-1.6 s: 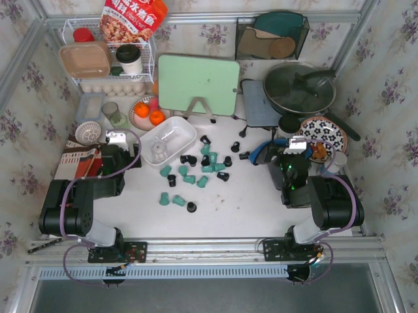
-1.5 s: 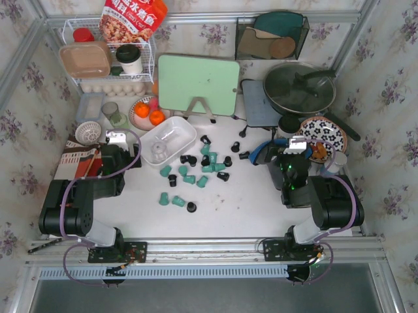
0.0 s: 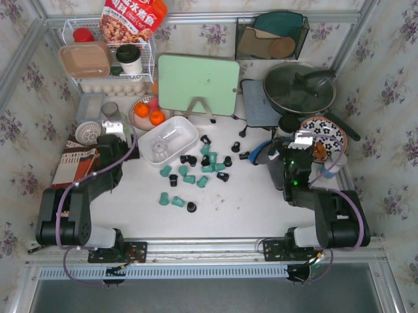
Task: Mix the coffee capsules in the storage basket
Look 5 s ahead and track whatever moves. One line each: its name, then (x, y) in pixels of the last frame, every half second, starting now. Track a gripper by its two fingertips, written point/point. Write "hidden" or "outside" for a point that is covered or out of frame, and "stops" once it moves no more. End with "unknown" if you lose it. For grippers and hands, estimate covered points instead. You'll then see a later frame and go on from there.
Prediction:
clear glass cup: (159, 151) (159, 151) (159, 151) (159, 151) (159, 151) (159, 151) (159, 151) (158, 148) (161, 139) (176, 141) (194, 145)
robot's left gripper: (114, 147)/(136, 146) (88, 151)/(108, 136) (90, 168)/(110, 152) (136, 148)/(159, 144) (150, 145)/(172, 143) (147, 149)/(169, 147) (149, 149)/(169, 147) (152, 149)/(167, 146) (151, 141)/(166, 138) (169, 141)/(183, 145) (187, 137)/(198, 149)
robot's right gripper: (275, 138)/(297, 140) (281, 130)/(304, 135) (273, 132)/(295, 135) (269, 133)/(292, 135) (267, 134)/(289, 135) (265, 134)/(287, 135) (264, 135)/(286, 135) (263, 134)/(285, 135) (262, 133)/(284, 133) (253, 133)/(277, 130) (230, 139)/(250, 133)

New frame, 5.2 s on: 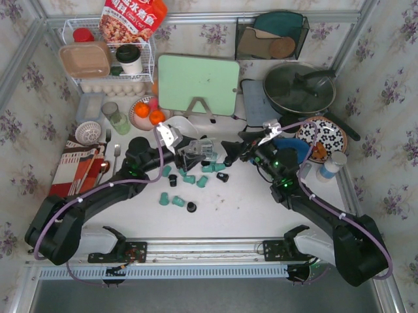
clear glass cup: (201, 147) (207, 149) (209, 145) (210, 144) (221, 138) hidden hidden hidden hidden (232, 121) (232, 121)
robot's left gripper: (198, 141)/(206, 156) (204, 141)/(211, 157) (205, 137)/(213, 153) (206, 138)/(213, 153) (197, 132)/(210, 153) (157, 124)/(181, 134) (136, 143)/(161, 146) (142, 141)/(166, 142) (146, 135)/(170, 137) (151, 127)/(174, 128) (157, 128)/(176, 126)
robot's right gripper: (222, 141)/(239, 132) (216, 146)/(228, 140) (215, 149)/(222, 145) (218, 146)/(220, 145) (220, 144)/(220, 144) (228, 122)/(228, 122) (221, 121)/(221, 121) (222, 119)/(222, 119) (222, 120)/(233, 114) (227, 127)/(243, 119) (232, 151)/(250, 146)

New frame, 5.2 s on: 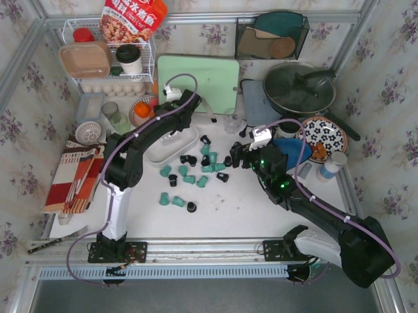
clear glass cup: (169, 137) (168, 136) (168, 136) (162, 137) (151, 135) (125, 147) (121, 147) (125, 136) (129, 138) (129, 138) hidden
robot's left gripper: (158, 127)/(177, 125) (155, 137)/(170, 135) (161, 138)/(161, 138) (152, 139)/(152, 139) (140, 136)/(140, 136) (114, 153)/(114, 153) (114, 154)/(114, 154) (124, 141)/(124, 141) (121, 144)/(127, 139) (118, 139)/(132, 130) (136, 164)/(155, 158)
robot's right gripper: (231, 150)/(248, 145) (228, 151)/(245, 145) (232, 153)/(251, 149) (261, 148)/(279, 156) (290, 156)/(304, 172) (266, 136)/(288, 145) (244, 147)/(267, 147) (242, 146)/(264, 145) (239, 147)/(261, 146) (234, 151)/(255, 148) (232, 156)/(252, 152)

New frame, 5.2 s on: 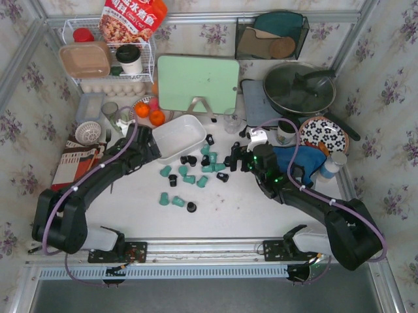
robot's left gripper: (142, 160)/(158, 154) (149, 156)/(156, 153) (146, 152)/(149, 151) (144, 143)/(155, 141) (140, 142)/(156, 140) (137, 157)/(154, 155) (139, 167)/(155, 165) (145, 170)/(160, 168) (153, 172)/(167, 172) (156, 170)/(169, 171) (163, 170)/(171, 170)
robot's right gripper: (230, 157)/(250, 153) (228, 156)/(248, 152) (230, 156)/(249, 154) (236, 153)/(254, 153) (238, 153)/(252, 153) (240, 154)/(249, 154) (226, 136)/(237, 135) (188, 128)/(197, 125) (188, 134)/(201, 131) (193, 141)/(207, 136) (200, 148)/(214, 143)

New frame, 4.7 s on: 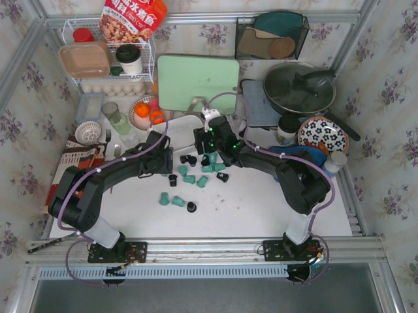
teal coffee capsule: (165, 171) (165, 171) hidden hidden hidden (161, 153) (161, 153) (161, 153) (161, 153) hidden hidden
robot's left gripper: (158, 170)/(171, 170) (163, 170)/(170, 170) (163, 167)/(170, 167) (159, 141)/(166, 141) (155, 144)/(166, 144) (148, 149)/(161, 148) (146, 163)/(159, 162) (145, 162)/(158, 161) (147, 164)/(159, 163) (154, 165)/(166, 164) (166, 177)/(178, 178)
robot's right gripper: (196, 145)/(210, 140) (201, 149)/(216, 143) (205, 150)/(220, 145) (200, 158)/(214, 153) (191, 159)/(202, 154) (187, 161)/(198, 156) (187, 163)/(199, 158) (192, 165)/(199, 162) (190, 159)/(199, 156) (182, 131)/(191, 127) (181, 133)/(196, 127)

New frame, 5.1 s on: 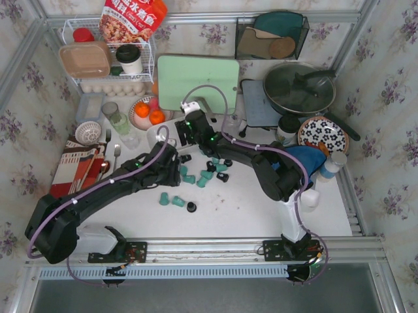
robot's left gripper: (168, 179)/(180, 180) (164, 184)/(176, 186) (169, 178)/(177, 179) (170, 178)/(174, 178) (166, 139)/(171, 139) (160, 142)/(167, 142) (154, 141)/(168, 140) (151, 162)/(165, 162) (151, 190)/(164, 190) (156, 198)/(168, 197) (162, 199)/(168, 198)
robot's right gripper: (182, 135)/(197, 129) (200, 153)/(215, 146) (209, 161)/(224, 153) (211, 156)/(227, 149) (213, 156)/(228, 150) (213, 155)/(229, 149) (213, 155)/(230, 149) (213, 156)/(230, 150) stops

